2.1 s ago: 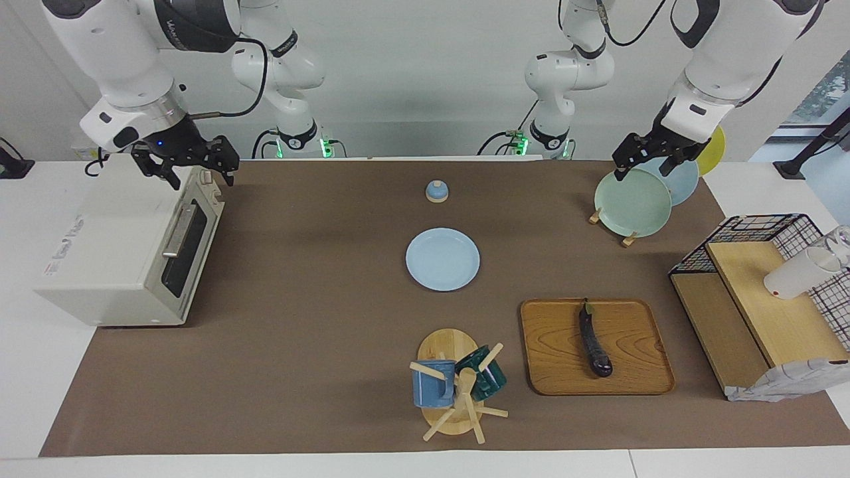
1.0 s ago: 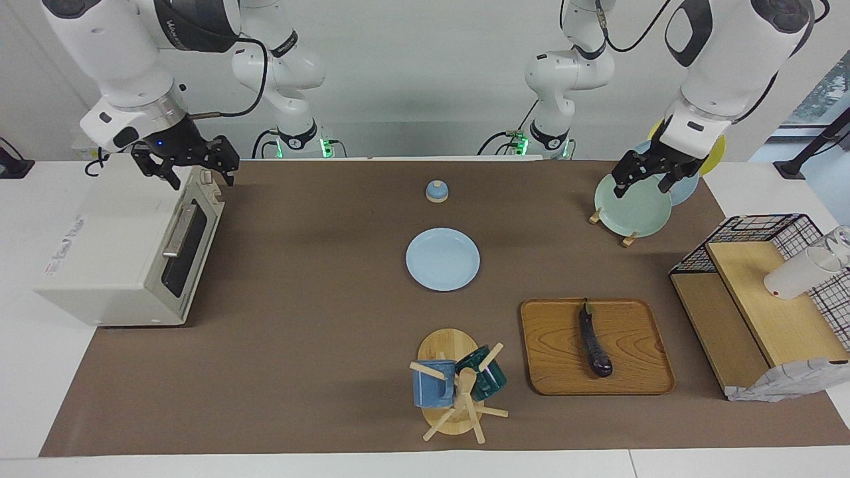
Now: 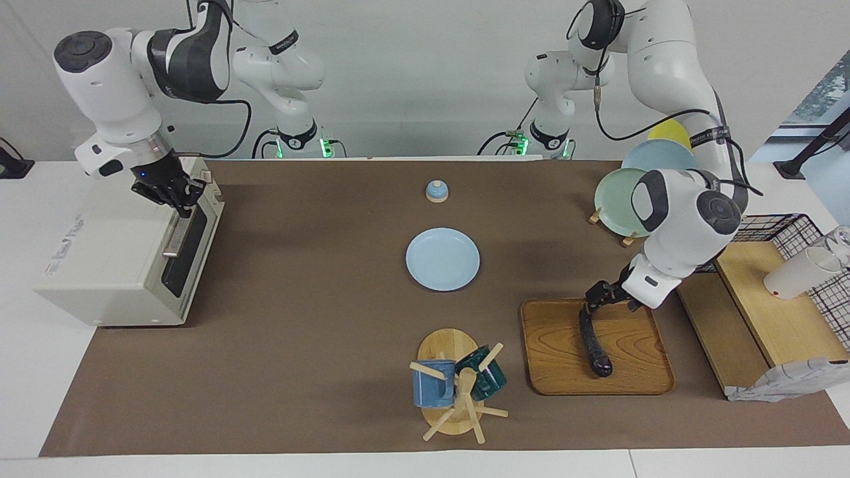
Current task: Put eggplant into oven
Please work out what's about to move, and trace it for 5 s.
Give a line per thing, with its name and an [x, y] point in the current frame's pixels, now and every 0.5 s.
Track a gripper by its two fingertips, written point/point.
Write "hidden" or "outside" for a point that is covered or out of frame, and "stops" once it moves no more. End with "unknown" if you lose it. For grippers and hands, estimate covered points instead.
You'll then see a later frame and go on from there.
dark purple eggplant: [594, 341] [594, 341] [594, 341] [594, 341] [594, 341] [594, 338] [550, 305] [466, 247] [452, 256] [442, 260] [434, 260]
oven door with glass window: [190, 246] [190, 246] [190, 246] [195, 247] [209, 253] [220, 259] [226, 264] stops
robot's left gripper: [596, 308]/[632, 306] [579, 328]/[615, 328] [573, 326]/[610, 329] [572, 325]/[607, 329] [583, 328]/[593, 329] [585, 307]/[596, 308] [524, 244]/[534, 245] [454, 239]/[464, 240] [443, 250]/[452, 251] [436, 252]/[457, 254] [490, 243]/[528, 244]
robot's right gripper: [186, 215]/[186, 215] [186, 224]/[186, 224] [180, 224]/[181, 224] [197, 227]/[197, 227] [243, 248]/[243, 248] [264, 269]/[264, 269] [269, 280]/[270, 280] [307, 274]/[310, 274] [317, 268]/[333, 268] [318, 267]/[341, 266] [344, 255]/[367, 253]

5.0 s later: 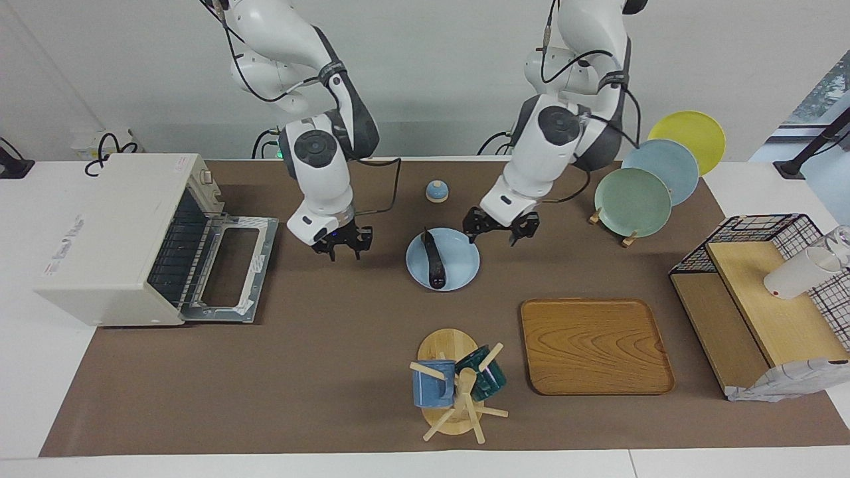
dark purple eggplant: [434, 260] [434, 260] [434, 260] [434, 260] [434, 260] [425, 259] [377, 253] [329, 248] [279, 237] [234, 240] [197, 243]
light blue plate: [442, 259] [442, 259] [442, 259] [442, 259] [442, 259] [434, 258] [387, 252] [341, 246] [292, 236] [248, 239] [210, 240]
robot's left gripper: [494, 243]/[531, 244] [581, 232]/[622, 233] [601, 196]/[642, 196] [609, 183]/[653, 182] [613, 177]/[657, 176] [614, 178]/[658, 176] [615, 179]/[658, 176] [616, 181]/[659, 177] [616, 181]/[659, 177] [613, 177]/[656, 173] [613, 176]/[655, 172]
robot's right gripper: [346, 254]/[369, 252] [436, 237]/[458, 237] [468, 250]/[490, 248] [475, 253]/[493, 250] [473, 256]/[487, 253] [475, 255]/[478, 254] [453, 253]/[453, 253] [404, 248]/[405, 248] [308, 228]/[309, 229] [260, 234]/[261, 234] [249, 232]/[250, 231]

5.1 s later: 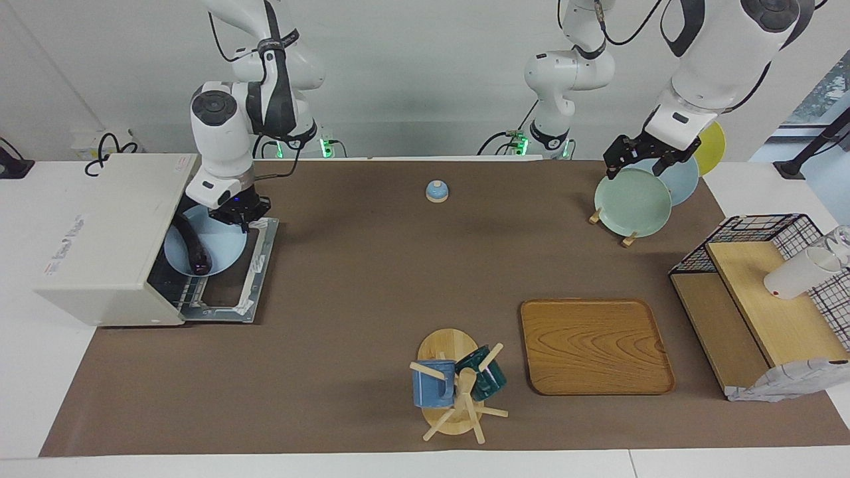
dark purple eggplant: [191, 243] [183, 247] [174, 252] stops
light blue plate: [205, 240] [197, 243] [189, 246] stops
robot's right gripper: [245, 231]/[246, 231] [238, 231]/[239, 231] [226, 234]/[227, 234] [220, 236]/[227, 235] [218, 230]/[237, 226] [270, 252]/[270, 252] [283, 273]/[283, 273] [277, 272]/[278, 272] [272, 270]/[273, 270] [268, 266]/[269, 266] [252, 259]/[253, 259]

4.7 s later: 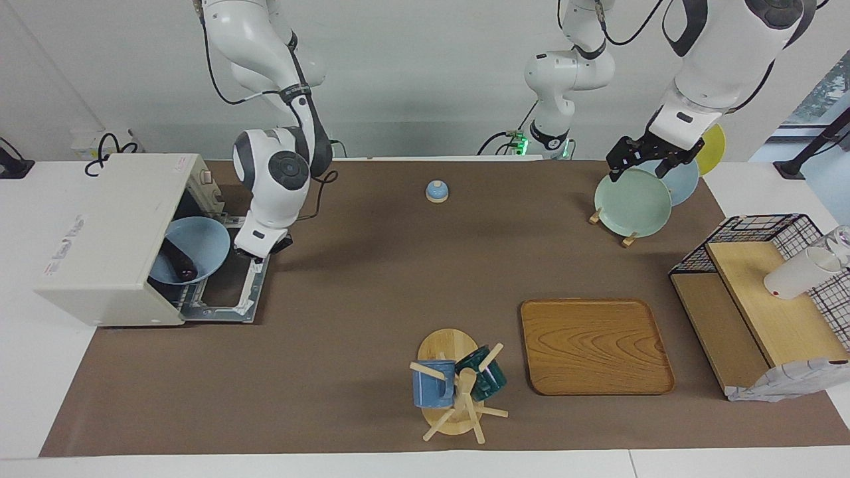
dark purple eggplant: [174, 256] [174, 256] [174, 256] [174, 256] [174, 256] [162, 254] [146, 252] hidden hidden hidden hidden
light blue plate: [189, 250] [189, 250] [189, 250] [189, 250] [189, 250] [177, 247] [162, 246] [157, 246] stops
oven door with glass window: [231, 268] [231, 268] [231, 268] [231, 268] [231, 268] [219, 260] [203, 251] [195, 248] stops
robot's right gripper: [256, 262]/[257, 261] [272, 261]/[272, 261] [275, 272]/[276, 272] [273, 271]/[273, 271] [270, 271]/[270, 271] [256, 258]/[257, 258] [212, 237]/[212, 237] [183, 211]/[183, 211] [191, 182]/[199, 181] [186, 188]/[229, 179] [176, 179]/[225, 170]

